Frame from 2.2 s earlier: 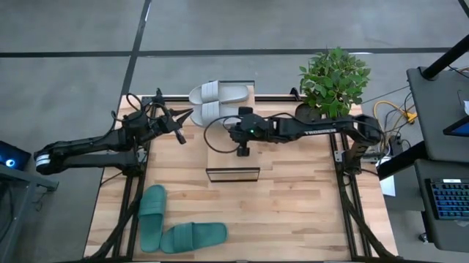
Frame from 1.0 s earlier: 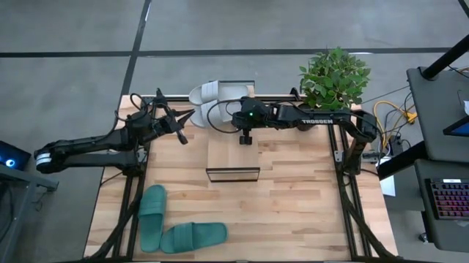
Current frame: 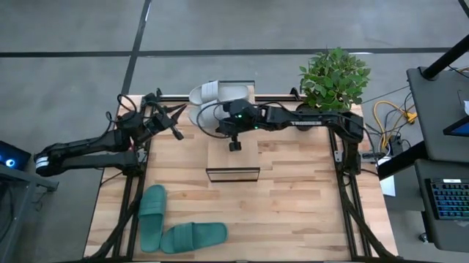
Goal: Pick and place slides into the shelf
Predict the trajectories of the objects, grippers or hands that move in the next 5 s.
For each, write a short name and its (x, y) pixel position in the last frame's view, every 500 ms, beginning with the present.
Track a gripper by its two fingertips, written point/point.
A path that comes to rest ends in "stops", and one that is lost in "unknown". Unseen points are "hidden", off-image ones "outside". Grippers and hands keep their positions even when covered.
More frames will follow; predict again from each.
robot's left gripper: (185, 104)/(186, 104) (185, 105)/(185, 105) (185, 106)/(185, 106) (185, 106)/(185, 106) (185, 106)/(185, 106) (185, 107)/(185, 107) (185, 107)/(185, 107) (185, 107)/(185, 107) (184, 106)/(184, 106) (185, 110)/(185, 110) (190, 114)/(190, 114)
robot's right gripper: (216, 131)/(216, 131) (212, 130)/(212, 130) (209, 126)/(209, 126) (208, 126)/(208, 126) (207, 131)/(207, 131) (208, 128)/(208, 128) (208, 125)/(208, 125) (206, 125)/(206, 125) (222, 129)/(222, 129) (258, 139)/(258, 139) (265, 152)/(265, 152)

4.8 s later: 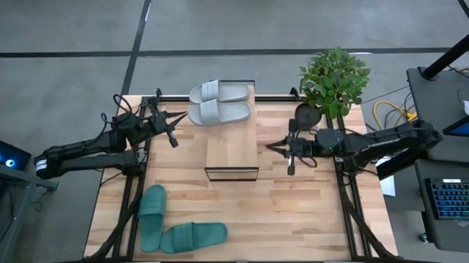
robot's left gripper: (187, 112)/(187, 112) (198, 123)/(199, 126) (192, 126)/(194, 136) (178, 167)/(180, 172) (166, 180)/(168, 187) (157, 189)/(159, 196) (161, 194)/(162, 201) (157, 202)/(158, 207) (154, 204)/(155, 210) (154, 211)/(154, 213) (154, 213)/(154, 213)
robot's right gripper: (265, 147)/(265, 147) (262, 157)/(262, 157) stops

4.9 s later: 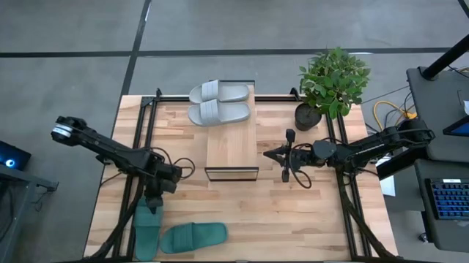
teal slide: (147, 226) (151, 210) (155, 194) (167, 178) (178, 168) (197, 153) (220, 142) (222, 138) (216, 134) (215, 130) (214, 128)
teal slide: (193, 237) (197, 237) (202, 237) stops
robot's left gripper: (154, 213)/(154, 213) (149, 203)/(149, 203) (154, 185)/(154, 185) (161, 170)/(161, 170) (171, 163)/(171, 163) (184, 156)/(184, 156) (212, 146)/(212, 146) (205, 143)/(205, 143) (203, 141)/(203, 141) stops
robot's right gripper: (263, 153)/(263, 153) (263, 153)/(263, 153) (263, 153)/(263, 153) (263, 153)/(263, 153) (263, 153)/(263, 153) (263, 153)/(263, 153) (263, 153)/(263, 153) (271, 155)/(271, 152) (264, 152)/(268, 140) (254, 144)/(258, 131) (255, 148)/(259, 136)

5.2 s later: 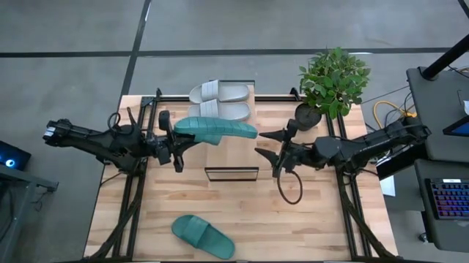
teal slide: (213, 129) (219, 133) (223, 133) (227, 131) (237, 111) (245, 97) (247, 103) (248, 105) (249, 107) (248, 106) (243, 102)
robot's left gripper: (201, 138)/(201, 138) (207, 142)/(207, 142) (211, 146)/(211, 146) (213, 138)/(213, 139) (199, 109)/(206, 120) (199, 107)/(204, 116) (209, 110)/(209, 111) (218, 104)/(215, 101) (218, 102)/(217, 98) (221, 100)/(221, 100) (214, 95)/(214, 95)
robot's right gripper: (255, 148)/(259, 136) (251, 145)/(254, 132) (251, 138)/(254, 124) (252, 130)/(253, 128) (258, 116)/(258, 113) (270, 98)/(270, 96) (271, 101)/(272, 99) (272, 104)/(273, 102) (272, 109)/(273, 107) (271, 112)/(271, 110) (270, 113)/(271, 101)

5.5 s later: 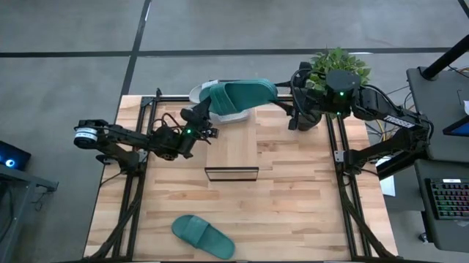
teal slide: (237, 96) (234, 94) (232, 91) (233, 96) (240, 101) (240, 101) (241, 101) (242, 102) (241, 102) (237, 117) (241, 146)
robot's left gripper: (210, 95)/(210, 95) (205, 94)/(205, 94) (206, 98)/(206, 98) (207, 104)/(207, 105) (215, 106)/(215, 106) (216, 106)/(216, 107) (217, 106)/(217, 107) (218, 107)/(218, 108) (217, 106)/(218, 109) (201, 112)/(203, 125) (192, 133)/(192, 147)
robot's right gripper: (269, 99)/(271, 87) (272, 94)/(275, 82) (270, 117)/(269, 105) (264, 131)/(262, 122) (258, 127)/(256, 118) (259, 117)/(256, 107) (256, 107)/(253, 97) (255, 103)/(254, 94) (254, 102)/(253, 100) (253, 112)/(253, 110) (251, 136)/(250, 134)

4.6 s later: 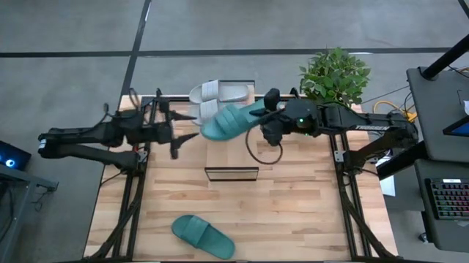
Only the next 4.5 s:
teal slide: (236, 120) (243, 150) (251, 164) (255, 168) (270, 178) (273, 182) (272, 184) (267, 181) stops
robot's left gripper: (197, 118)/(199, 132) (193, 135)/(192, 148) (202, 148)/(199, 161) (217, 147)/(215, 160) (224, 144)/(223, 155) (223, 152)/(222, 162) (237, 152)/(239, 161) (233, 158)/(236, 166) (241, 160)/(245, 168) (238, 165)/(242, 173)
robot's right gripper: (250, 117)/(250, 115) (253, 141)/(252, 139) (256, 154)/(255, 152) (256, 154)/(255, 152) (267, 167)/(266, 165) (270, 170)/(270, 168) (263, 172)/(262, 170) (263, 170)/(262, 168) stops

